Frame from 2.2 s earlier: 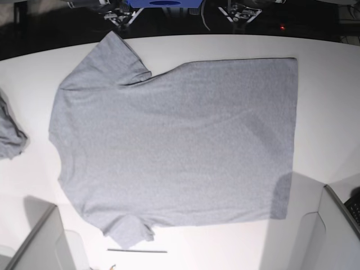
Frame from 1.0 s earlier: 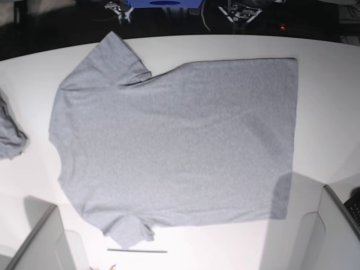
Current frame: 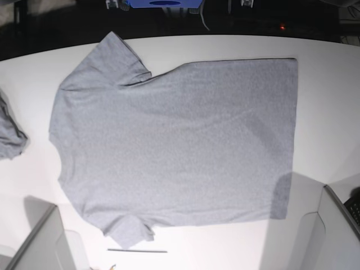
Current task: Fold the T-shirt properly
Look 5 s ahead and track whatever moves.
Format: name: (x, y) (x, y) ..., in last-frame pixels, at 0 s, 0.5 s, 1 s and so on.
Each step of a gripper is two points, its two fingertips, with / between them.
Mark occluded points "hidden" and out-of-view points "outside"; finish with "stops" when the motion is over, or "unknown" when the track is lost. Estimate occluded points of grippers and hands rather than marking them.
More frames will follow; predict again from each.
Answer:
robot's left gripper: outside outside (250, 1)/(250, 1) (254, 29)/(254, 29) (303, 50)/(297, 51) (308, 57)/(290, 61) (319, 53)/(302, 57) (321, 54)/(307, 61) (314, 59)/(301, 65) (302, 59)/(291, 66) (300, 63)/(290, 70)
robot's right gripper: outside outside (55, 13)/(55, 12) (33, 64)/(32, 64) (57, 89)/(51, 81) (67, 87)/(60, 72) (70, 87)/(64, 76) (82, 81)/(76, 70) (81, 70)/(81, 70) stops

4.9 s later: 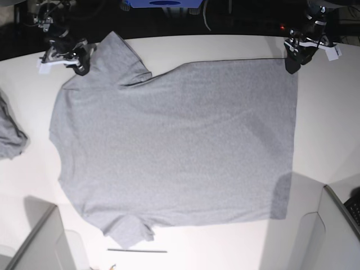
grey T-shirt: (172, 143) (172, 143) (172, 142) (173, 138) (175, 133) (174, 134) (174, 149) (174, 152) stops
robot's left gripper: (301, 63)/(290, 71) (294, 70)/(284, 77) (282, 71)/(282, 71) (288, 61)/(288, 62) (297, 67)/(296, 67) (297, 84)/(297, 84) (308, 100)/(307, 100) (308, 109)/(307, 109) (297, 119)/(296, 119) (295, 123)/(294, 123) (294, 126)/(293, 126)
robot's right gripper: (82, 71)/(82, 70) (82, 71)/(82, 71) (82, 71)/(82, 70) (81, 60)/(81, 60) (85, 69)/(85, 68) (85, 90)/(85, 90) (70, 114)/(69, 114) (73, 120)/(73, 120) (78, 131)/(77, 131) (83, 141)/(83, 141) (86, 141)/(85, 141)

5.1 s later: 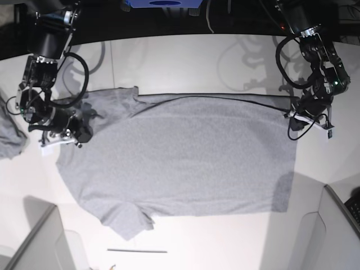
grey T-shirt: (173, 155) (173, 156) (173, 156) (174, 158) (175, 160) (175, 160) (175, 160) (175, 160) (175, 160) (177, 159) (179, 148)
robot's left gripper: (293, 129)/(293, 129) (296, 131)/(295, 131) (294, 132)/(293, 132) (299, 141)/(298, 141) (297, 144)/(296, 144) (333, 123)/(314, 136) (311, 97)/(294, 109) (301, 111)/(286, 124) (297, 113)/(291, 118) (296, 114)/(295, 115) (316, 131)/(315, 131)
robot's right gripper: (85, 142)/(85, 142) (82, 147)/(82, 147) (86, 146)/(86, 146) (87, 152)/(87, 151) (87, 152)/(87, 152) (58, 135)/(54, 125) (61, 105)/(59, 92) (63, 111)/(62, 98) (58, 122)/(58, 109) (54, 118)/(54, 117) (44, 148)/(44, 147)

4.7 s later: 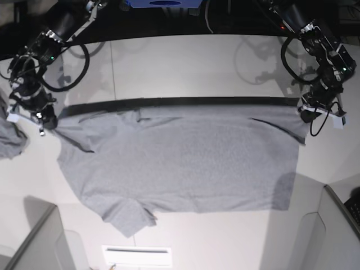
grey T-shirt: (178, 159) (180, 141) (183, 122) (184, 117) (185, 112) (185, 109) (189, 106) stops
robot's left gripper: (305, 120)/(304, 120) (318, 112)/(317, 112) (319, 79)/(318, 80) (320, 65)/(320, 66) (319, 60)/(318, 61) (319, 61)/(318, 61) (329, 56)/(311, 65) outside/(348, 82) (341, 97)/(338, 99) stops
robot's right gripper: (48, 127)/(48, 127) (51, 124)/(51, 123) (51, 87)/(51, 86) (54, 77)/(54, 76) (52, 73)/(52, 73) (53, 68)/(52, 67) (39, 78)/(38, 67) (61, 140)/(56, 131) (90, 180)/(80, 169) (101, 174)/(86, 172) (105, 167)/(95, 167)

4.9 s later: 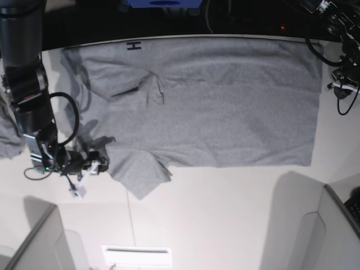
robot's left gripper: (341, 95)/(338, 97) (341, 95)/(337, 97) (337, 101)/(334, 103) (339, 150)/(321, 158) (317, 163)/(298, 170) (316, 165)/(296, 170) (301, 166)/(300, 166) (300, 165)/(299, 165) (314, 167)/(313, 167) (320, 160)/(319, 160) (330, 157)/(329, 157)
robot's right gripper: (105, 168)/(94, 168) (115, 166)/(104, 168) (107, 167)/(106, 167) (107, 167)/(107, 167) (107, 167)/(107, 167) (107, 167)/(107, 167) (107, 169)/(107, 169) (105, 171)/(105, 171) (107, 173)/(107, 173) (103, 167)/(103, 168) (101, 166)/(101, 166)

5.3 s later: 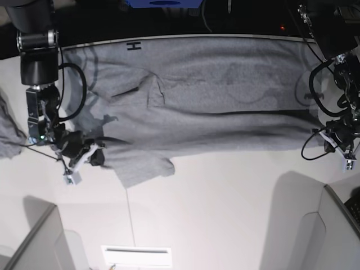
grey T-shirt: (188, 100) (189, 96) (189, 89) (189, 82) (189, 79) (189, 77) (189, 76) stops
robot's left gripper: (328, 150)/(327, 150) (327, 145)/(326, 145) (323, 134)/(322, 134) (323, 131)/(322, 131) (321, 122)/(320, 121) (328, 111)/(327, 111) (326, 100)/(324, 99) (323, 85)/(322, 85) (323, 83)/(321, 82) (345, 71)/(323, 68) (347, 72)/(325, 69)
robot's right gripper: (100, 167)/(100, 167) (89, 157)/(89, 157) (79, 141)/(79, 141) (76, 123)/(76, 123) (82, 105)/(82, 105) (83, 96)/(83, 96) (85, 86)/(84, 87) (85, 84)/(84, 84) (88, 77)/(81, 77) (88, 96)/(79, 97) (93, 95)/(81, 96)

